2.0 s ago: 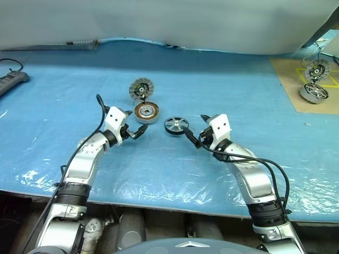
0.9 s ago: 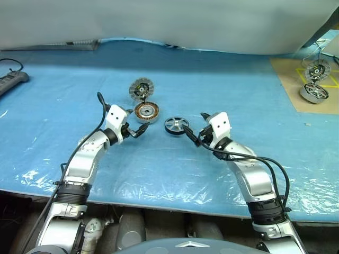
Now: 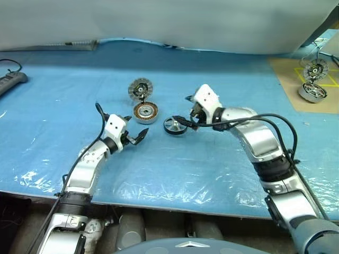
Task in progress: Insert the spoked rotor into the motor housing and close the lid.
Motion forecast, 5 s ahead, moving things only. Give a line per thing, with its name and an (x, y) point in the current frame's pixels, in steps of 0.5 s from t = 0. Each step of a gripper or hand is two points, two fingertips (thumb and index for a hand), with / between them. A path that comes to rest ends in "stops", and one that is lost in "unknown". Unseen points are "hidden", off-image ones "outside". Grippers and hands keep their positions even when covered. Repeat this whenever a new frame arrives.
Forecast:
motor housing with copper coils: (146, 113) (146, 113) (146, 113) (147, 115) (147, 119) (152, 131) (155, 137) stops
round grey motor lid: (141, 89) (141, 89) (141, 89) (141, 91) (141, 95) (148, 106) (153, 113) stops
small ring washer: hidden hidden hidden hidden hidden (206, 119) (206, 119) hidden (204, 119) (204, 119) (198, 116)
left gripper: (132, 116)/(148, 128) (127, 125)/(144, 137) (120, 128)/(139, 138) (120, 126)/(139, 136) (119, 125)/(138, 135) (119, 129)/(138, 140) (123, 141)/(139, 156) (129, 141)/(145, 157) (131, 140)/(147, 156) stops
right gripper: (172, 117)/(185, 98) (149, 123)/(154, 106) (142, 129)/(149, 114) (145, 128)/(149, 117) (147, 127)/(149, 120) (149, 140)/(153, 132) (151, 147)/(155, 138) (148, 137)/(159, 117) (186, 117)/(200, 108) (195, 123)/(204, 119) (194, 121)/(205, 116)
human hand: outside outside outside outside (323, 207)/(336, 189) (322, 209)/(334, 189) (322, 209)/(334, 189) (320, 207)/(333, 187) (275, 149)/(268, 140) (208, 120)/(203, 115) (252, 147)/(251, 139)

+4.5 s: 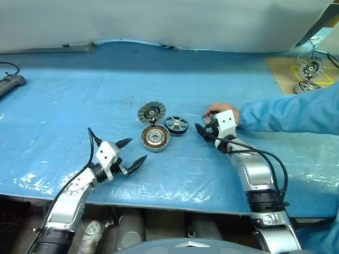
spoked rotor: (176, 125) (176, 125) (176, 125) (176, 125) (175, 123) (170, 120) (172, 120) (175, 120) (172, 120) stops
small ring washer: (204, 119) (198, 116) (191, 114) (186, 113) (186, 113) (186, 113) (190, 114) (201, 122) (168, 130) (154, 135) (154, 136)
left gripper: (132, 139)/(147, 156) (132, 138)/(148, 154) (133, 136)/(148, 153) (133, 135)/(149, 152) (134, 135)/(149, 151) (135, 131)/(151, 148) (130, 139)/(146, 154) (130, 136)/(146, 151) stops
right gripper: (195, 123)/(204, 119) (194, 121)/(205, 116) (193, 119)/(206, 113) (192, 115)/(206, 110) (183, 114)/(195, 108) (181, 115)/(190, 109) (189, 116)/(192, 113) (200, 123)/(203, 120) (167, 130)/(170, 127) (154, 136)/(156, 133) (153, 137)/(157, 131)
human hand: (208, 120)/(203, 115) (252, 147)/(251, 139) (297, 175)/(300, 164) (333, 198)/(338, 185) (332, 198)/(338, 182) (331, 196)/(337, 178) (332, 198)/(338, 183) outside outside outside outside

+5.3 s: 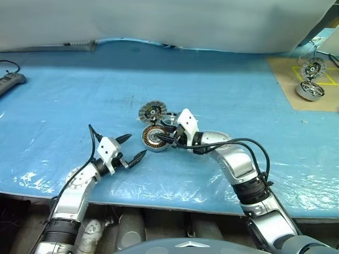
right gripper: (155, 135)/(162, 127) (155, 137)/(157, 134) (156, 136)/(158, 133) (158, 134)/(160, 132) (156, 134)/(158, 131) (153, 134)/(155, 131) (154, 135)/(156, 132) (153, 135)/(155, 133) (155, 135)/(157, 132) (160, 131)/(162, 129) (171, 121)/(176, 116)

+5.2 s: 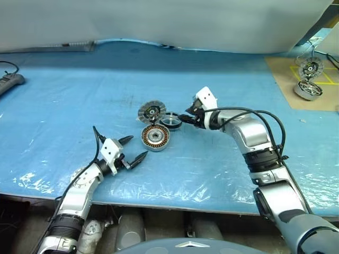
spoked rotor: (171, 120) (172, 120) (177, 120) (182, 119) (188, 119) (180, 124) (167, 128) (159, 132) (157, 135) stops
left gripper: (133, 136)/(148, 151) (131, 136)/(145, 151) (133, 135)/(148, 151) (136, 134)/(151, 150) (138, 133)/(155, 149) (137, 134)/(153, 150) (137, 138)/(152, 153) (137, 139)/(153, 154) (136, 134)/(152, 149) (127, 120)/(142, 132) (121, 110)/(122, 111)
right gripper: (178, 117)/(185, 110) (168, 118)/(179, 108) (173, 119)/(181, 111) (179, 120)/(185, 114) (185, 121)/(189, 116) (179, 126)/(182, 121) (166, 131)/(169, 125) (159, 134)/(161, 127) (163, 133)/(164, 127) (175, 131)/(176, 129) (178, 141)/(180, 139)

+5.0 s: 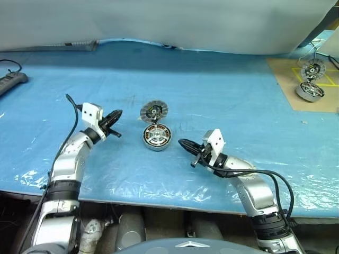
round grey motor lid: (154, 112) (156, 111) (157, 112) (160, 124) (162, 132) (162, 134) (161, 135) (159, 135) (157, 135) stops
left gripper: (121, 110)/(122, 111) (129, 98)/(131, 99) (148, 98)/(149, 99) (159, 115)/(159, 116) (159, 124)/(159, 126) (153, 127)/(154, 128) (148, 127)/(150, 129) (146, 140)/(148, 142) (143, 144)/(144, 146) (141, 143)/(143, 145) (140, 141)/(142, 143)
right gripper: (178, 141)/(180, 139) (176, 144)/(178, 142) (175, 144)/(177, 142) (175, 145)/(177, 143) (176, 139)/(180, 136) (177, 129)/(183, 123) (168, 125)/(179, 114) (156, 136)/(167, 120) (150, 139)/(160, 124) stops

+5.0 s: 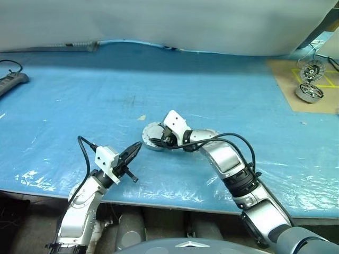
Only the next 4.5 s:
motor housing with copper coils: (156, 138) (154, 137) (154, 134) (155, 133) (155, 131) (156, 130) (157, 130) (159, 130) (161, 132) (159, 134)
round grey motor lid: (156, 135) (154, 134) (154, 132) (155, 130) (155, 129) (155, 128) (157, 128) (159, 128) (161, 130) (159, 132)
left gripper: (140, 141)/(142, 143) (140, 141)/(142, 143) (140, 142)/(142, 143) (142, 144)/(143, 145) (143, 145)/(145, 147) (144, 146)/(145, 148) (144, 147)/(146, 149) stops
right gripper: (149, 139)/(158, 124) (147, 139)/(156, 124) (147, 136)/(157, 122) (147, 135)/(157, 121) (148, 133)/(157, 120) (148, 133)/(158, 120) (150, 132)/(160, 119) (151, 131)/(162, 119) (154, 135)/(164, 122) (151, 135)/(160, 122)

